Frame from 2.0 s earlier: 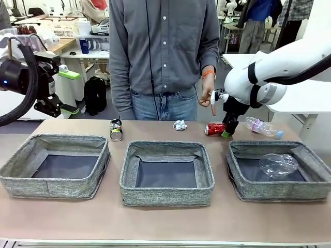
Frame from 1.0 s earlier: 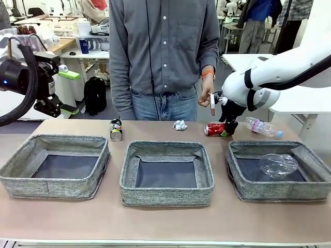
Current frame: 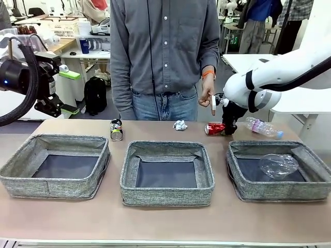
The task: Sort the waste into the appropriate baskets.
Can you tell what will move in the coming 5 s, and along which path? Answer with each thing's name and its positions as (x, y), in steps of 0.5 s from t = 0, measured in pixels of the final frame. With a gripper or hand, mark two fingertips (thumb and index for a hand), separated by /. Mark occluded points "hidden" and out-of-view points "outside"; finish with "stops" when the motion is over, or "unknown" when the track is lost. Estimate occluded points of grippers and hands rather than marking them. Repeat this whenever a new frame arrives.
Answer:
crushed red soda can: (220, 129) (223, 127) (232, 121) (257, 104) (259, 102) (255, 94) (236, 76) (190, 61) (185, 68) (183, 57) (182, 46)
hand on the right: (199, 101)/(214, 115) (198, 101)/(212, 114) (196, 102)/(206, 113) (187, 113)/(186, 117) (186, 127)/(189, 136) (185, 128)/(189, 137) (188, 129)/(191, 137) (195, 131)/(198, 139) stops
robot's right gripper: (222, 131)/(222, 133) (223, 130)/(223, 133) (232, 130)/(233, 132) (265, 112)/(264, 114) (264, 114)/(263, 116) (267, 113)/(266, 115) (246, 91)/(242, 94) (198, 80)/(192, 83) (193, 89)/(187, 90) (188, 64)/(181, 65) (187, 68)/(180, 69)

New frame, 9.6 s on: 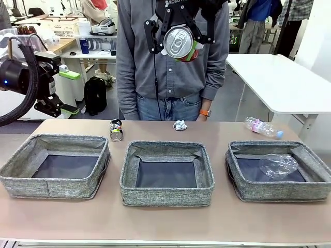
hand on the right: (195, 132)/(198, 141) (194, 132)/(197, 141) (194, 132)/(197, 141) (194, 132)/(197, 141) (194, 131)/(197, 140) (194, 131)/(196, 140) (193, 131)/(196, 140) (193, 131)/(195, 139) (193, 131)/(195, 139) (189, 120)/(193, 129) (172, 94)/(177, 107)

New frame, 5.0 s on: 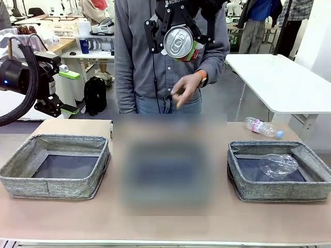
crushed red soda can: (182, 46) (179, 52) (170, 71) (172, 132) (184, 153) (184, 153) (178, 168) (171, 177) (169, 177) stops
hand on the right: (172, 94)/(177, 107) (170, 102)/(177, 119) (168, 110)/(177, 129) (168, 110)/(176, 129) (168, 110)/(176, 129) (168, 110)/(176, 129) (168, 110)/(176, 129) (168, 110)/(177, 127) (177, 118)/(183, 131) (187, 127)/(190, 135) (186, 128)/(189, 136)
robot's right gripper: (187, 68)/(180, 69) (187, 68)/(180, 69) (174, 90)/(168, 91) (174, 153)/(169, 153) (188, 172)/(182, 173) (197, 161)/(170, 163) (200, 161)/(170, 162) (201, 160)/(169, 160) (203, 142)/(169, 135) (224, 103)/(201, 68) (224, 105)/(214, 69)

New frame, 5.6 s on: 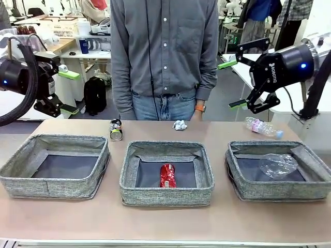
robot's left gripper: (78, 79)/(77, 110) (78, 79)/(77, 110) (78, 79)/(77, 110) (78, 79)/(77, 110) (78, 80)/(77, 110) (94, 91)/(77, 103) (109, 106)/(88, 106) (128, 115)/(109, 119) (126, 119)/(108, 124) (124, 127)/(106, 132) (120, 131)/(109, 134)

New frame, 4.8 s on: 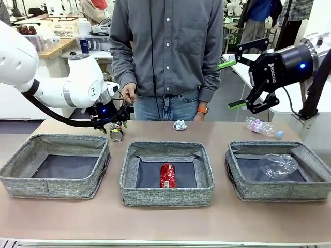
crushed black and green can: (116, 130) (113, 131) (110, 129) (107, 125) (92, 95) (80, 112) (95, 104) (113, 91) (140, 66) (168, 40) (172, 34)
hand on the left: (134, 101)/(121, 111) (134, 101)/(120, 110) (133, 101)/(119, 109) (132, 100)/(118, 105) (132, 118)/(127, 124) outside outside outside outside outside outside
hand on the right: (192, 130)/(194, 138) (192, 130)/(194, 138) (192, 130)/(194, 139) (191, 130)/(194, 139) (187, 130)/(190, 138) (183, 127)/(185, 136) (184, 128)/(187, 137) (187, 129)/(189, 138) (192, 131)/(194, 140) (197, 132)/(199, 141) (196, 132)/(199, 141)
robot's left gripper: (123, 129)/(108, 133) (116, 134)/(112, 135) (118, 134)/(109, 136) (114, 127)/(104, 129) (99, 96)/(88, 100) (88, 113)/(74, 120) (91, 106)/(77, 112) (134, 87)/(116, 93) (163, 50)/(143, 54) (186, 38)/(165, 41) (184, 36)/(163, 39)

